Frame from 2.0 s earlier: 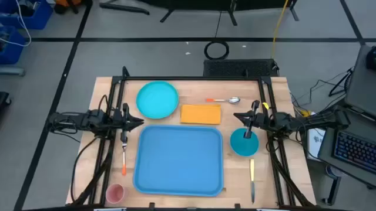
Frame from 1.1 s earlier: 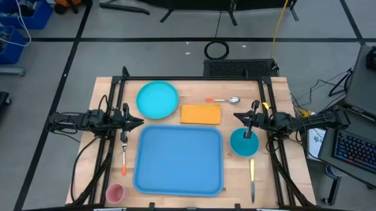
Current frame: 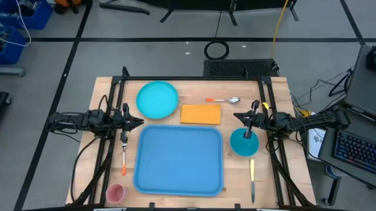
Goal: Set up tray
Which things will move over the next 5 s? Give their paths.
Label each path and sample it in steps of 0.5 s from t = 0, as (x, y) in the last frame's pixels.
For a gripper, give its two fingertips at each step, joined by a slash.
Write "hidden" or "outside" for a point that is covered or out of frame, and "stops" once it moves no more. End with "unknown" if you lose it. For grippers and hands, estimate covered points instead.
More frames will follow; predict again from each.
robot's right gripper: (232, 116)/(232, 116) (232, 116)/(232, 116) (240, 106)/(240, 106) (234, 116)/(234, 116) (213, 125)/(213, 125) (190, 129)/(189, 128) (177, 122)/(175, 116) (171, 117)/(170, 112) (173, 111)/(171, 107) stops

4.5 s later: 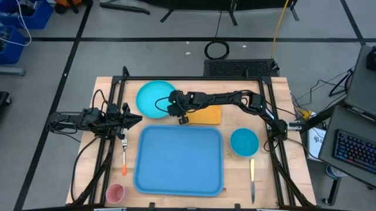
turquoise plate: (157, 99) (162, 94) (166, 90) (171, 85) (170, 91) (170, 101) (174, 121) (179, 133) (182, 149) (182, 154) (182, 159)
robot's right gripper: (173, 111)/(172, 107) (173, 110)/(173, 106) (172, 109)/(172, 107) (175, 105)/(175, 104) (175, 108)/(175, 108) (177, 123)/(177, 123) (184, 142)/(184, 142) (191, 153)/(191, 153) (195, 170)/(195, 170) (196, 176)/(196, 176) (196, 179)/(196, 179)

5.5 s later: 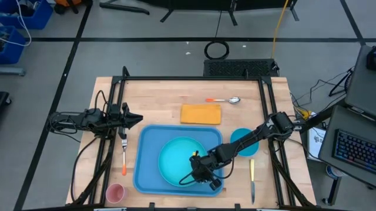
teal bowl: (244, 142) (244, 142) (244, 142) (244, 142) (244, 142) (245, 141) (247, 141) (247, 141) (243, 136) (234, 125) (207, 134)
robot's left gripper: (143, 116)/(143, 118) (143, 116)/(143, 118) (143, 116)/(143, 118) (143, 117)/(143, 118) (143, 117)/(143, 118) (141, 110)/(141, 112) stops
robot's right gripper: (199, 182)/(198, 180) (197, 182)/(195, 180) (201, 181)/(199, 178) (213, 155)/(212, 151) (224, 145)/(224, 142) (231, 149)/(233, 146) (233, 151)/(234, 147) (239, 152)/(243, 145) (240, 148)/(241, 148) (233, 139)/(233, 139) (208, 150)/(208, 150)

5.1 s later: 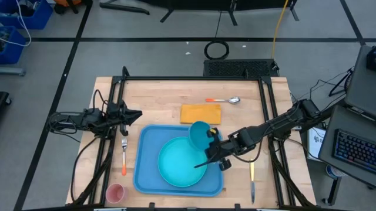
teal bowl: (201, 135) (190, 150) (186, 155) (184, 159) (183, 162) stops
robot's left gripper: (142, 111)/(142, 113) (143, 115)/(143, 116) (144, 117)/(144, 118) (144, 117)/(144, 118) (144, 117)/(144, 118) (144, 117)/(144, 118) (144, 117)/(144, 119) (144, 117)/(144, 119) (144, 117)/(144, 119) (143, 114)/(143, 116) (147, 121)/(146, 122)
robot's right gripper: (207, 152)/(207, 152) (200, 163)/(200, 163) (198, 166)/(198, 166) (198, 167)/(198, 167) (197, 169)/(197, 169) (196, 169)/(196, 169) (195, 170)/(195, 169) (196, 171)/(195, 171) (195, 172)/(193, 171) (196, 171)/(192, 167) (199, 164)/(196, 159)

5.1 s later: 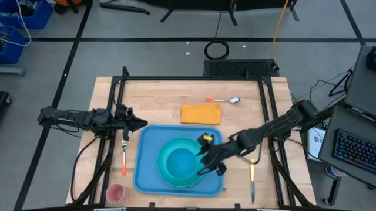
pink cup: (116, 193) (116, 193) (116, 193) (116, 193) (116, 193) (116, 193) (116, 193) (116, 194) (117, 194) (124, 190) (138, 170)
robot's left gripper: (148, 123)/(148, 124) (152, 140)/(152, 142) (141, 169)/(140, 171) (132, 179)/(132, 182) (136, 178)/(136, 182) (129, 187)/(127, 193) (124, 188)/(121, 194) (123, 186)/(121, 192) (125, 186)/(123, 192) (126, 187)/(126, 188) (131, 175)/(131, 175)
robot's right gripper: (199, 161)/(197, 156) (209, 151)/(207, 145) stops

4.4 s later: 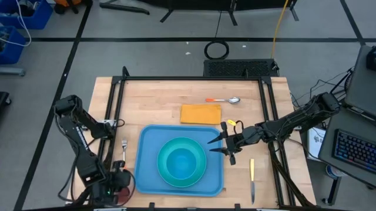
pink cup: (122, 195) (135, 174) (149, 154) (166, 137) (182, 128) (191, 129) (200, 132) (204, 134) (206, 137) (206, 139) (207, 140)
robot's left gripper: (126, 187)/(126, 188) (129, 178)/(129, 179) (147, 153)/(147, 153) (164, 126)/(164, 126) (180, 119)/(180, 119) (193, 119)/(193, 119) (201, 123)/(201, 123) (205, 126)/(205, 126) (207, 129)/(207, 129) (208, 131)/(208, 131) (208, 131)/(208, 132)
robot's right gripper: (209, 150)/(207, 144) (209, 150)/(207, 144) (208, 148)/(207, 142) (208, 146)/(207, 140) (211, 148)/(210, 141) (213, 147)/(212, 141) (218, 147)/(217, 140) stops

